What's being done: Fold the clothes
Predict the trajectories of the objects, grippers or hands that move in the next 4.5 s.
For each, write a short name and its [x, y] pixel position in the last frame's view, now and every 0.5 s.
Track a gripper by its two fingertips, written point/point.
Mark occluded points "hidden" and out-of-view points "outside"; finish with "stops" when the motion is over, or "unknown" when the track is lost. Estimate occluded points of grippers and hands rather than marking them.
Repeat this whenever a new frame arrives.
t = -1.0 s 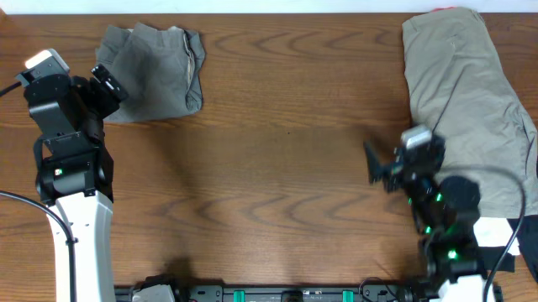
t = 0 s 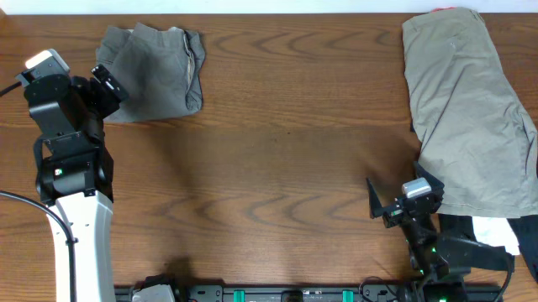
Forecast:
robot's left gripper: [59, 95]/[101, 68] [59, 95]/[101, 68] [55, 108]/[99, 80] [95, 179]/[134, 154] [118, 155]/[157, 141] [124, 171]/[163, 157] [120, 180]/[158, 164] stops

